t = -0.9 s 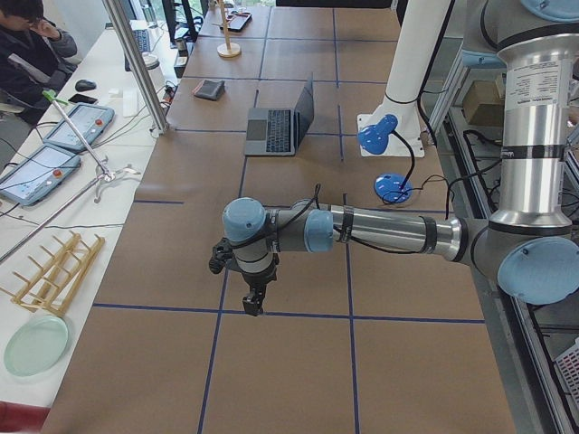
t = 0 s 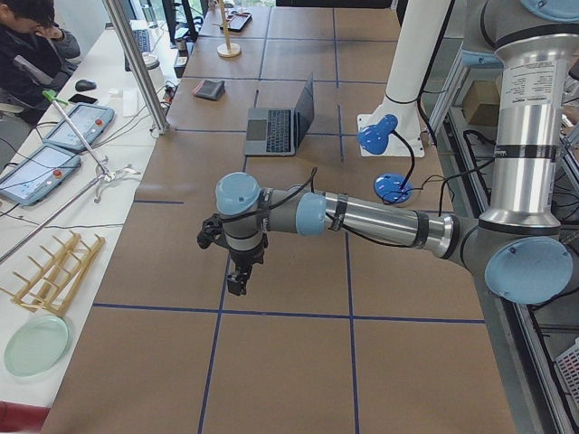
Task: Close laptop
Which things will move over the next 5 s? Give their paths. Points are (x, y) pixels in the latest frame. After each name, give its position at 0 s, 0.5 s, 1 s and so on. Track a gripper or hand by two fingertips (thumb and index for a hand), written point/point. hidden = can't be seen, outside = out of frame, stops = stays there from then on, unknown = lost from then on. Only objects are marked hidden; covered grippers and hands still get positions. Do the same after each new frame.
left gripper: (234, 294)/(240, 295) (236, 268)/(241, 269) (237, 242)/(242, 243) (253, 216)/(258, 217) (272, 195)/(277, 195) (290, 175)/(294, 176) (302, 159)/(306, 159) (306, 148)/(309, 148) (309, 138)/(313, 138) (310, 130)/(314, 130) (308, 125)/(311, 125)
right gripper: outside outside outside (289, 17)/(291, 17) (298, 28)/(301, 28) (310, 42)/(314, 42) (320, 54)/(323, 54) (323, 60)/(327, 60) (327, 66)/(331, 66) (326, 68)/(329, 68) (317, 65)/(320, 65)

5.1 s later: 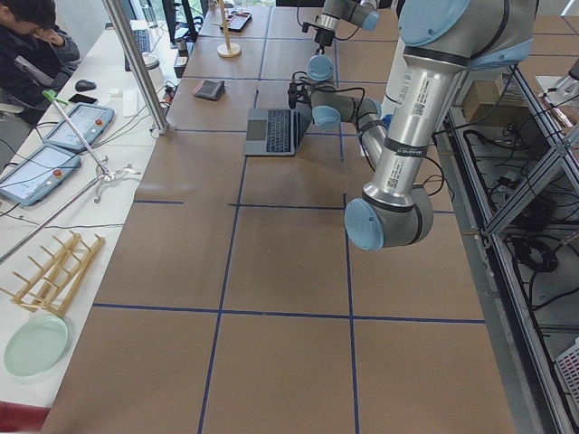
grey laptop: (282, 125) (280, 124) (277, 124) (274, 124) (272, 128) stops
left gripper: (308, 125)/(311, 125) (296, 125)/(300, 125) (284, 125)/(288, 125) (273, 126)/(276, 126) (256, 139)/(259, 139) (247, 146)/(251, 146) (245, 151)/(249, 151) (229, 182)/(233, 182) (213, 213)/(218, 213) (228, 256)/(233, 256) (244, 299)/(249, 300)
right gripper: (316, 65)/(319, 65) (305, 67)/(309, 67) (295, 68)/(299, 68) (285, 70)/(288, 70) (270, 84)/(274, 84) (261, 91)/(265, 91) (257, 90)/(261, 90) (256, 68)/(260, 68) (255, 47)/(259, 47) (273, 31)/(276, 31) (290, 15)/(293, 15)
person's hand: (41, 31)/(34, 33) (42, 30)/(36, 32) (43, 30)/(37, 32) (43, 30)/(38, 32) (43, 30)/(39, 30) (44, 30)/(39, 30) (44, 31)/(39, 32) (45, 28)/(40, 29) (46, 25)/(42, 25) (70, 25)/(70, 22) (95, 25)/(99, 19)

